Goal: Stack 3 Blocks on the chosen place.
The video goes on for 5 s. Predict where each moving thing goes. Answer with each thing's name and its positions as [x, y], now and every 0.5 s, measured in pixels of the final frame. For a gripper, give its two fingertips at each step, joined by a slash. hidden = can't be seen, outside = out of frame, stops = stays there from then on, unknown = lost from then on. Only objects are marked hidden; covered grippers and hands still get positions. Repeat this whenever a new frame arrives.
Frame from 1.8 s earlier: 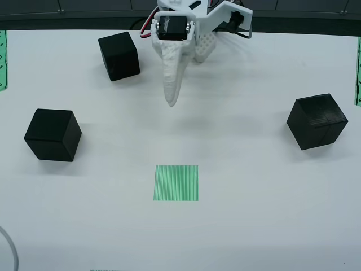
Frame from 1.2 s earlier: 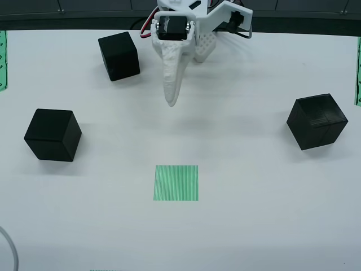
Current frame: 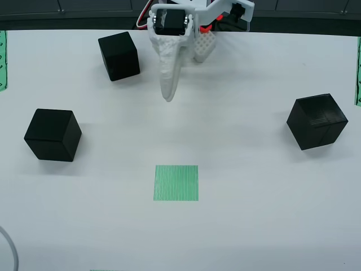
black cube: [119, 56] [119, 56] [119, 56] [119, 56] [119, 56] [119, 56] [120, 57] [120, 57] [120, 59] [116, 62] [103, 73]
white gripper: [168, 102]/[168, 98] [105, 92]/[110, 86] [76, 83]/[81, 77] [91, 67]/[94, 63] [97, 59]/[88, 43] [108, 56]/[94, 38] [118, 59]/[102, 41] [122, 60]/[105, 41] [125, 64]/[106, 44] [123, 68]/[106, 48] [107, 81]/[97, 59]

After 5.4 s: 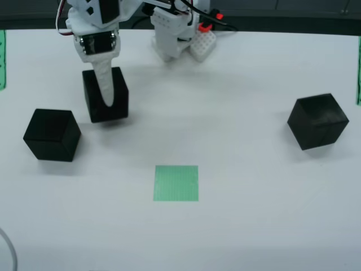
black cube: [105, 95] [133, 125] [160, 155] [164, 171] [173, 176] [176, 177] [178, 173] stops
white gripper: [109, 106]/[103, 80] [133, 139]/[132, 109] [158, 172]/[161, 139] [159, 189]/[165, 154] [169, 194]/[172, 159] [172, 196]/[175, 160] [173, 198]/[175, 159] [203, 179]/[194, 144] [277, 129]/[242, 110] [352, 79]/[290, 76] [342, 102]/[295, 82]

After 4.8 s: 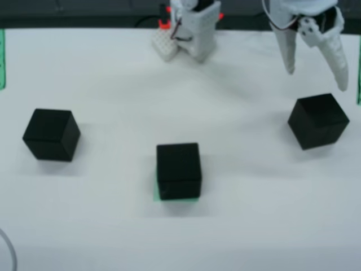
black cube with seam: [317, 121] [317, 121] [317, 121] [309, 124] [294, 126] [249, 125] [203, 124] [182, 138] [177, 143] [178, 145] [178, 147]
white gripper: [343, 90]/[291, 74] [341, 119]/[300, 94] [338, 129]/[301, 102] [329, 132]/[297, 106] [312, 133]/[284, 110] [262, 129]/[240, 108] [213, 125]/[196, 106] [190, 147]/[177, 121] [183, 156]/[171, 127] [184, 158]/[172, 128] [186, 160]/[172, 129]

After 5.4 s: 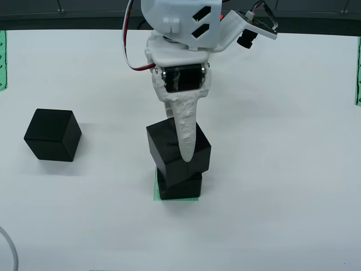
black cube: [54, 135] [54, 135] [54, 135] [54, 135] [54, 134] [55, 131] [65, 117] [93, 104] [140, 105] [176, 106] [169, 108]
white gripper: [187, 161]/[173, 129] [139, 152]/[134, 119] [91, 143]/[95, 109] [42, 133]/[56, 98] [45, 146]/[58, 111] [47, 151]/[59, 116] [58, 132]/[69, 103] [88, 116]/[96, 92] [139, 116]/[136, 93] [177, 117]/[167, 94] [168, 120]/[161, 97]

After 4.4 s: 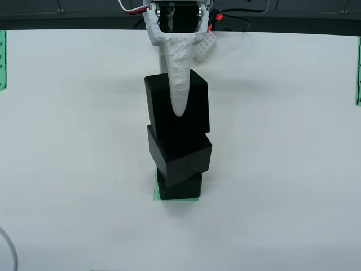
black cube: [177, 105] [170, 108] [166, 108] [166, 106] [167, 103] [155, 78] [149, 79] [153, 91] [160, 103] [169, 111] [176, 115]
white gripper: [179, 116]/[168, 93] [170, 119]/[162, 96] [165, 126]/[159, 101] [166, 130]/[159, 103] [171, 123]/[156, 102] [185, 91]/[125, 77] [187, 90]/[113, 86] [188, 101]/[117, 97] [193, 111]/[124, 107] [201, 119]/[133, 117] [209, 124]/[140, 122]

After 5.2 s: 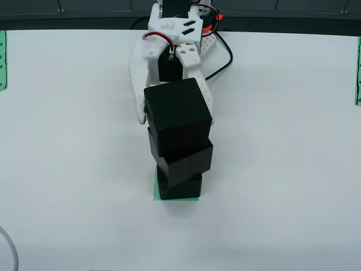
black cube: [178, 116] [88, 245] [47, 224] [41, 211] stops
white gripper: [212, 125]/[142, 124] [213, 112]/[141, 111] [201, 110]/[129, 110] [167, 105]/[100, 101] [136, 87]/[89, 73] [118, 92]/[80, 74] [80, 123]/[57, 97] [67, 171]/[40, 139] [69, 208]/[39, 174] [66, 223]/[35, 187] [60, 230]/[32, 194]

